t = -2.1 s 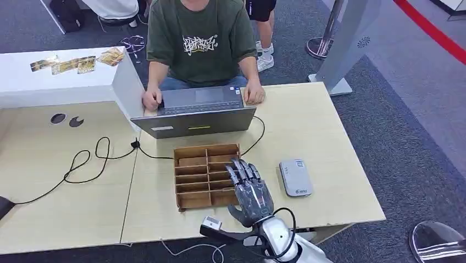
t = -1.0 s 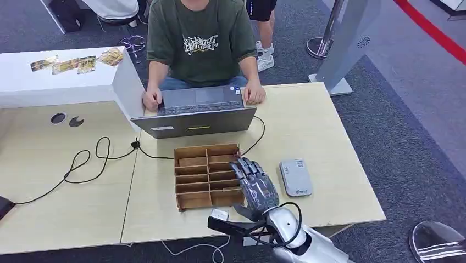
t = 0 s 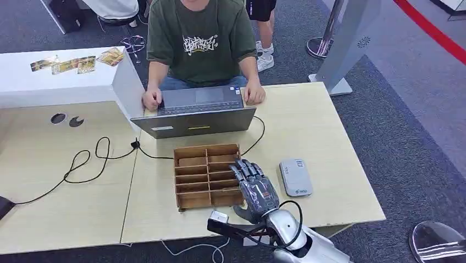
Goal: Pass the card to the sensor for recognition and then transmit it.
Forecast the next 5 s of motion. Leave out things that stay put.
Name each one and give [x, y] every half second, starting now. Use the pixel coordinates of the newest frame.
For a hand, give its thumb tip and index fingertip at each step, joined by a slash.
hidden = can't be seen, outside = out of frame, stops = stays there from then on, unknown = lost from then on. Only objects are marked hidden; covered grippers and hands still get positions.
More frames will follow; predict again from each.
gold card: [232, 189] [232, 189] [232, 189] [232, 189] [232, 189] [233, 190] [234, 191] [234, 192] [252, 180] [271, 171] [293, 167]
robot hand: [235, 206]/[232, 166] [233, 207]/[229, 167] [231, 208]/[226, 168] [230, 208]/[225, 168] [231, 206]/[226, 168] [230, 202]/[228, 172] [229, 197]/[230, 178] [228, 193]/[232, 184] [251, 178]/[254, 169] [275, 167]/[278, 159] [299, 164]/[304, 156]

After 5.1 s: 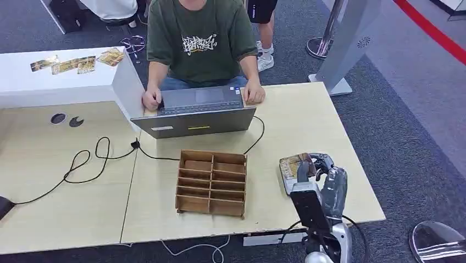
gold card: [297, 166] [300, 169] [305, 168] [290, 143] [270, 112] hidden hidden hidden hidden hidden [211, 66]
robot hand: [304, 163]/[309, 155] [309, 167]/[314, 159] [314, 165]/[319, 158] [296, 141]/[301, 133] [272, 111]/[277, 103] [254, 91]/[259, 83] [235, 70]/[242, 62] [238, 75]/[244, 67] [237, 82]/[245, 64] [236, 91]/[245, 60] [234, 99]/[245, 55]
human hand on the right: [245, 98]/[250, 102] [247, 88]/[250, 93] [243, 85]/[246, 90] [247, 83]/[252, 91] [253, 82]/[259, 93] [241, 80]/[249, 86] [228, 77]/[240, 78] [234, 80]/[244, 81] [228, 75]/[236, 80] [218, 69]/[225, 78] [209, 62]/[215, 76]

